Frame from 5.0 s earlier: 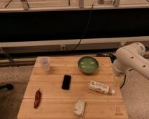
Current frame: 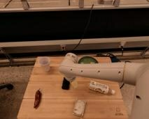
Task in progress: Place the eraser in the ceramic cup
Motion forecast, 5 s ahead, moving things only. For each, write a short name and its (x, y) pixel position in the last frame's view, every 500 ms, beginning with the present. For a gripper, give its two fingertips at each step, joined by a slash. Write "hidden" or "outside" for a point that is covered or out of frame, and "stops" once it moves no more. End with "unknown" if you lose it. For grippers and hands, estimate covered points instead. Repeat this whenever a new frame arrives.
robot's right gripper: (74, 88)/(65, 75) (73, 85)/(63, 74) (71, 83)/(61, 73) (70, 82)/(59, 73) (70, 83)/(59, 75) (71, 84)/(60, 77) (72, 83)/(60, 77) (71, 81)/(59, 75) (72, 81)/(60, 75) (72, 79)/(60, 74) (72, 79)/(60, 74)

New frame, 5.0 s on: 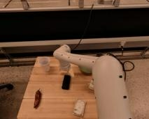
robot's right gripper: (72, 79)/(60, 74) (72, 78)/(60, 73) (73, 77)/(61, 73) (73, 76)/(61, 72) (74, 75)/(61, 71) stops

